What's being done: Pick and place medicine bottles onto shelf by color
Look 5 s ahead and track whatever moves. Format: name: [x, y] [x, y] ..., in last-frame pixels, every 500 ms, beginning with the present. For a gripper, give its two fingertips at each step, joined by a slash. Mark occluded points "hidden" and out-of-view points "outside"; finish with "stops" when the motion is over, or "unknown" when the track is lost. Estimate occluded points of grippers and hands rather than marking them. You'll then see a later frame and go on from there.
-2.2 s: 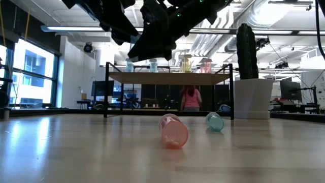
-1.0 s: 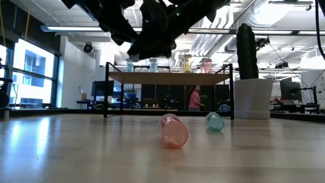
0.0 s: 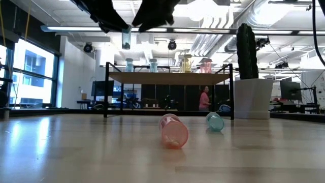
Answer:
blue medicine bottle: [126, 37] [124, 44] [126, 57] [125, 64] stops
robot's left gripper: [129, 32]/[128, 29] [126, 38]/[126, 37] [128, 52]/[128, 50] [127, 59]/[128, 58] [126, 59]/[127, 58] [126, 60]/[128, 58] [122, 42]/[124, 39] [110, 31]/[111, 25] [105, 38]/[103, 30] [102, 37]/[98, 29] [101, 37]/[97, 28]
robot's right gripper: [134, 26]/[140, 31] [147, 6]/[152, 9] [155, 16]/[160, 18] [157, 18]/[162, 20] [158, 19]/[163, 21] [158, 20]/[163, 21] [161, 22]/[166, 24] [177, 45]/[181, 47] [190, 62]/[200, 64] [159, 34]/[175, 49] [170, 52]/[194, 71]

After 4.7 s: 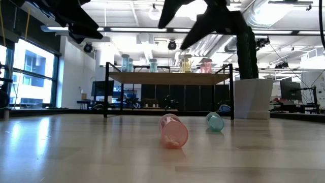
pink medicine bottle: [173, 131] [173, 131] [175, 130] [170, 123] [138, 75] hidden hidden hidden hidden hidden hidden
robot's left gripper: [102, 37]/[98, 29] [100, 38]/[97, 29] [99, 42]/[95, 34] [99, 42]/[95, 34] [95, 41]/[90, 32] [103, 9]/outside outside outside outside outside outside
robot's right gripper: [163, 32]/[181, 49] [158, 70]/[185, 90] [161, 128]/[191, 140] [182, 143]/[192, 146] [134, 75]/[143, 80] outside outside outside outside outside outside

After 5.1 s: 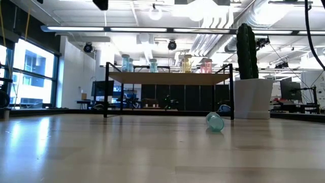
pink medicine bottle: hidden [115, 15] [123, 12] [129, 10] [130, 9] [132, 8] hidden hidden hidden [215, 49] [213, 59]
robot's left gripper: outside [120, 12]/[116, 7] [130, 21]/[128, 16] [137, 15]/[135, 11] [138, 14]/[136, 9] [138, 14]/[136, 9] [139, 19]/[137, 10] stops
robot's right gripper: outside outside outside/[135, 1] outside/[132, 3] outside/[131, 1] outside/[132, 1] outside outside [219, 25]/[223, 26] [211, 42]/[214, 44] [209, 52]/[212, 53]

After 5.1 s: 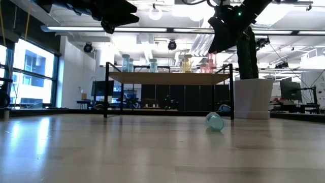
robot's left gripper: [139, 19]/[137, 11] [139, 19]/[137, 11] [139, 19]/[137, 11] [139, 19]/[137, 11] [139, 20]/[137, 11] [139, 20]/[137, 12] [133, 35]/[131, 28] [119, 36]/[118, 30] [112, 41]/[111, 35] stops
robot's right gripper: [209, 53]/[213, 54] [211, 56]/[214, 57] [210, 59]/[213, 59] [210, 60]/[215, 61] [209, 60]/[215, 61] [215, 46]/[221, 49] [207, 23]/[212, 33] outside/[190, 11] [188, 25]/[198, 36] [198, 71]/[215, 78] [206, 102]/[224, 105]

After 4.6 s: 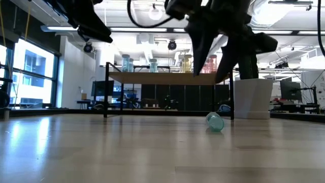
teal medicine bottle: [215, 122] [216, 122] [216, 122] [200, 110] [158, 74] [127, 42] [118, 33] [118, 33] [117, 32] [116, 31] [120, 29]
robot's left gripper: [112, 41]/[110, 35] [112, 41]/[110, 35] [112, 41]/[110, 36] [110, 42]/[109, 34] [102, 31]/[94, 17] [104, 31]/[95, 18] [113, 35]/[105, 21] [115, 32]/[107, 17] [116, 30]/[109, 19] [115, 29]/[110, 20] [116, 31]/[112, 23]
robot's right gripper: [198, 76]/[215, 83] [207, 107]/[225, 110] [213, 130]/[229, 130] [211, 126]/[218, 126] [154, 76]/[159, 79] [122, 41]/[126, 46] [119, 40]/[123, 45] [118, 39]/[122, 44] [117, 38]/[121, 43] [117, 38]/[121, 43] [115, 29]/[124, 43]

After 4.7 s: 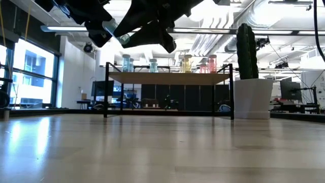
teal medicine bottle: [116, 31] [123, 28] [130, 25] [137, 22] [144, 43] [150, 60] [153, 63] stops
robot's left gripper: [115, 29]/[110, 20] [119, 35]/[115, 27] [125, 28]/[124, 22] [135, 18]/[134, 14] [142, 38]/[141, 36] [150, 53]/[149, 52] [152, 55]/[152, 54] [150, 56]/[150, 55] [150, 56]/[150, 55] [151, 59]/[150, 59] [152, 58]/[151, 58]
robot's right gripper: [117, 38]/[122, 46] [123, 20]/[130, 34] [151, 7]/[158, 15] [171, 15]/[177, 20] [183, 26]/[190, 29] [186, 28]/[193, 31] stops

